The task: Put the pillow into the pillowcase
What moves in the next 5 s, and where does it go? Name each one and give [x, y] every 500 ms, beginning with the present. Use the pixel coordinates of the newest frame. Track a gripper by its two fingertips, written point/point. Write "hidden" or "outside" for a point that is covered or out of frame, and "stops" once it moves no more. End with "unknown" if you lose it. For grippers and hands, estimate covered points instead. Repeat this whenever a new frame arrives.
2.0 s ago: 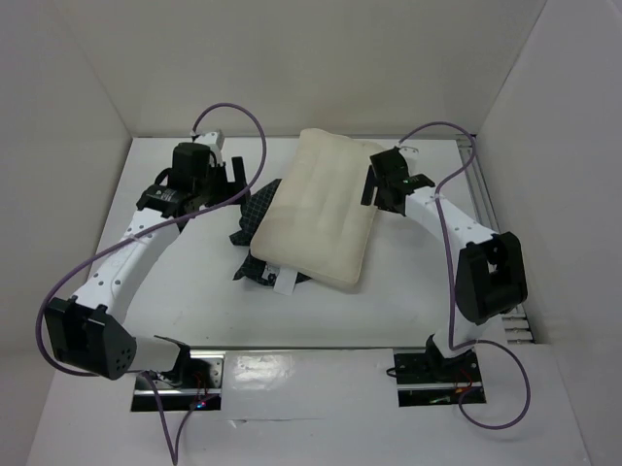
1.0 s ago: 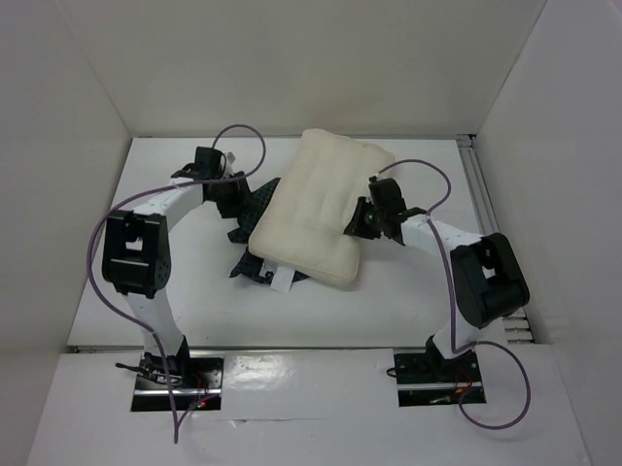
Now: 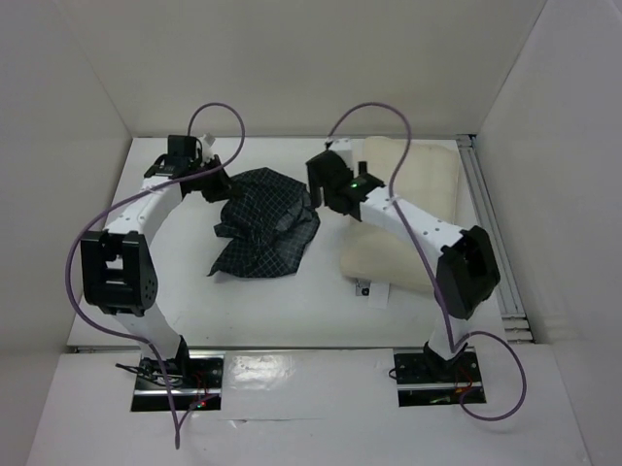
dark checked pillowcase: [266, 223] [262, 222] [262, 222] [257, 219] [230, 201] [213, 191] [212, 195] [216, 195] [243, 177] [295, 164] [335, 204]
robot's left gripper: [241, 194]/[241, 194] [226, 176]/[242, 173] [240, 227]/[261, 225] [261, 224]/[261, 224] [217, 153]/[217, 153] [219, 150]/[219, 150] [216, 148]/[216, 148] [213, 155]/[213, 155] [212, 154]/[212, 154] [231, 137]/[243, 135] [228, 226]/[243, 212]
robot's right gripper: [325, 196]/[358, 193] [328, 214]/[351, 215] [331, 221]/[358, 223] [336, 218]/[364, 221] [300, 209]/[325, 211] [271, 212]/[291, 215] [260, 215]/[278, 220] [222, 223]/[246, 210] [274, 172]/[274, 172] [354, 138]/[354, 138] [412, 205]/[412, 205]

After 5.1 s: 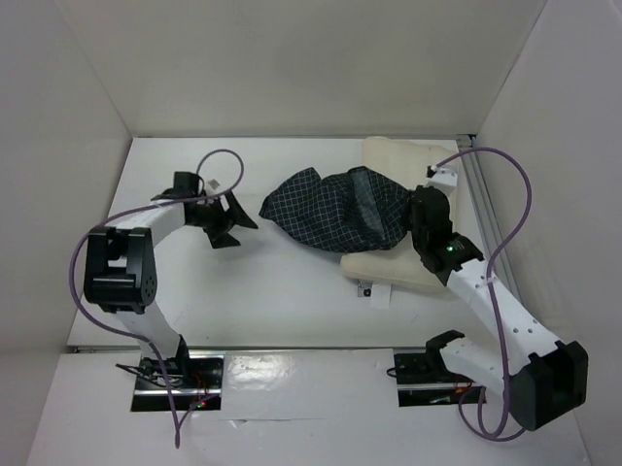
dark checked pillowcase: [339, 210] [340, 209] [332, 201] [284, 170] [256, 210] [252, 217] [252, 217] [256, 158] [255, 151] [245, 227] [246, 234]
robot's left gripper: [239, 242]/[256, 226] [261, 211]/[273, 199] [271, 185]/[271, 185] [186, 93]/[186, 93] [188, 206]/[209, 192] [191, 257]/[211, 236] [212, 255]/[212, 255] [175, 102]/[175, 102] [168, 147]/[168, 147] [147, 176]/[160, 158] [244, 196]/[263, 194]
robot's right gripper: [411, 206]/[411, 206] [410, 202]/[410, 202] [409, 187]/[409, 187] [412, 164]/[412, 164] [335, 216]/[335, 216] [327, 213]/[327, 213] [325, 199]/[325, 199] [362, 87]/[362, 87] [348, 159]/[348, 159] [282, 312]/[303, 291] [346, 204]/[371, 206]

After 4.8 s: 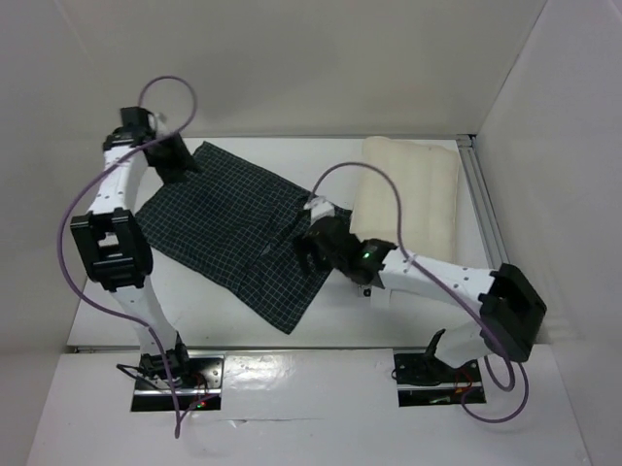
robot's left gripper: [188, 179]/[201, 170] [262, 210]/[278, 211] [260, 236]/[260, 236] [252, 223]/[252, 223] [230, 224]/[230, 224] [256, 233]/[259, 232] [253, 247]/[267, 246] [258, 244]/[258, 244] [246, 221]/[246, 221] [250, 207]/[250, 207] [255, 202]/[255, 202]
robot's right gripper: [301, 260]/[328, 247] [352, 201]/[368, 204] [292, 252]/[311, 251] [282, 253]/[286, 252] [266, 242]/[266, 242] [273, 247]/[273, 247] [273, 249]/[273, 249] [273, 250]/[273, 250] [274, 249]/[274, 249] [280, 228]/[303, 230] [358, 144]/[387, 151]

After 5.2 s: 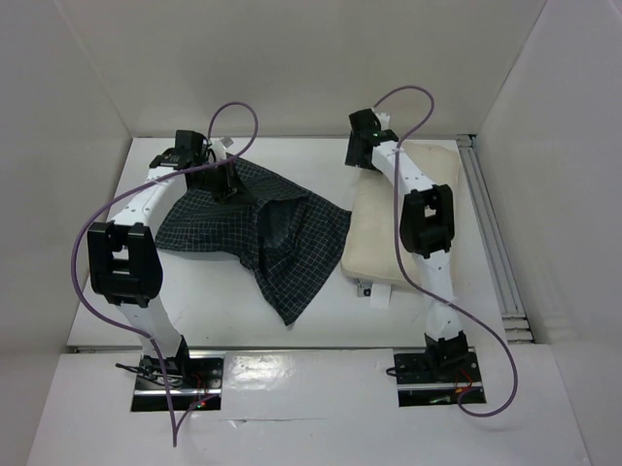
cream pillow: [403, 214] [409, 221] [371, 260] [362, 272] [354, 277] [350, 277] [354, 267] [350, 273] [346, 279] [350, 272] [353, 270]
dark checked pillowcase: [255, 230] [257, 228] [239, 218] [236, 217] [235, 217] [236, 218] [238, 220] [238, 220] [238, 220] [249, 221] [261, 220]
robot's left gripper: [255, 201]/[255, 201] [251, 198]/[251, 198] [236, 186]/[236, 186] [236, 186]/[236, 186] [236, 188]/[236, 188] [234, 193]/[234, 193] [232, 201]/[232, 201] [233, 201]/[233, 201] [233, 201]/[233, 201] [232, 210]/[232, 210] [237, 235]/[242, 232]
robot's right gripper: [358, 165]/[382, 169] [380, 171]/[380, 171] [310, 215]/[310, 215] [312, 244]/[312, 244] [306, 255]/[306, 255] [300, 254]/[300, 254] [300, 238]/[300, 238] [305, 245]/[305, 245] [296, 268]/[296, 268] [297, 255]/[297, 255] [298, 264]/[298, 264]

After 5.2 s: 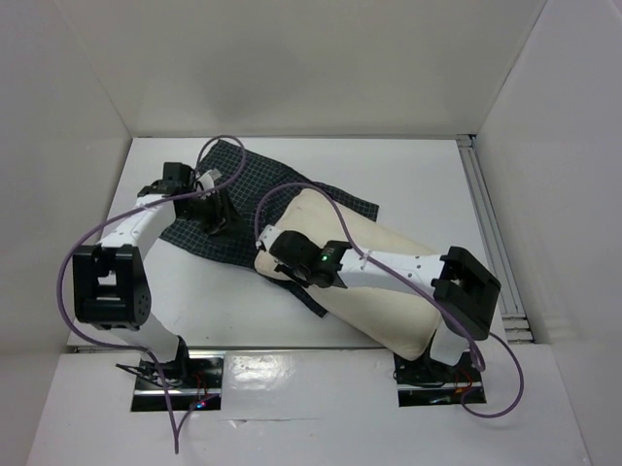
cream pillow: [354, 271] [354, 271] [355, 269] [355, 262] [343, 253] [341, 255] [340, 256] [340, 256] [340, 256] [339, 257] [335, 262]
dark checked pillowcase: [265, 219] [269, 219] [264, 218] [248, 215] [239, 218] [237, 220] [240, 220] [243, 221] [241, 223] stops
robot's left gripper: [240, 236]/[250, 229] [259, 231]/[273, 225] [261, 214]/[261, 214] [252, 208]/[252, 208] [254, 213]/[254, 213] [253, 215]/[253, 215] [241, 183]/[249, 180] [265, 205]/[282, 203] [256, 205]/[270, 204] [262, 205]/[262, 205] [262, 179]/[262, 179]
robot's right gripper: [302, 270]/[302, 270] [302, 270]/[302, 270] [305, 265]/[305, 265] [309, 250]/[309, 250] [291, 246]/[291, 246] [287, 247]/[287, 247] [291, 249]/[310, 237] [314, 189]/[341, 185] [303, 195]/[324, 191] [307, 195]/[307, 195] [294, 201]/[294, 201]

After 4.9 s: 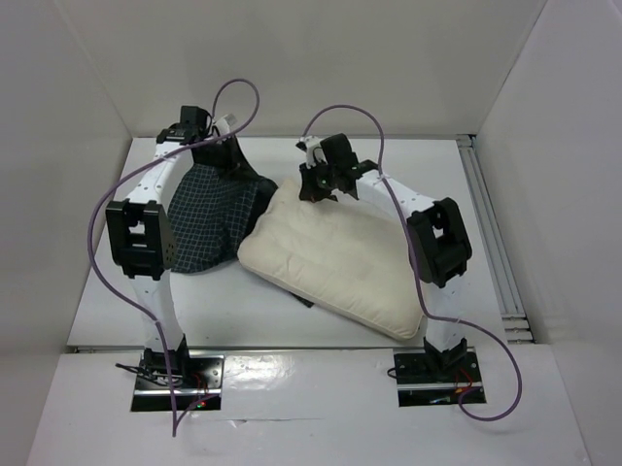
cream pillow: [336, 259] [329, 272] [330, 276] [329, 276] [327, 271] [329, 263] stops
dark checked pillowcase: [238, 223] [233, 229] [228, 234] [225, 236] [226, 234] [230, 228] stops
robot's left gripper: [259, 178]/[259, 178] [264, 178]/[264, 178] [252, 183]/[252, 183] [249, 186]/[249, 186] [245, 206]/[245, 206] [243, 200]/[247, 199] [229, 193]/[233, 191] [220, 252]/[231, 244] [224, 251]/[232, 245] [215, 252]/[228, 242] [227, 251]/[227, 251]
robot's right gripper: [300, 198]/[300, 198] [278, 218]/[278, 218] [279, 230]/[279, 230] [271, 231]/[271, 231] [288, 204]/[288, 204] [291, 195]/[293, 196] [299, 178]/[318, 178] [265, 238]/[284, 220] [256, 268]/[272, 246] [256, 274]/[270, 253] [253, 278]/[267, 255]

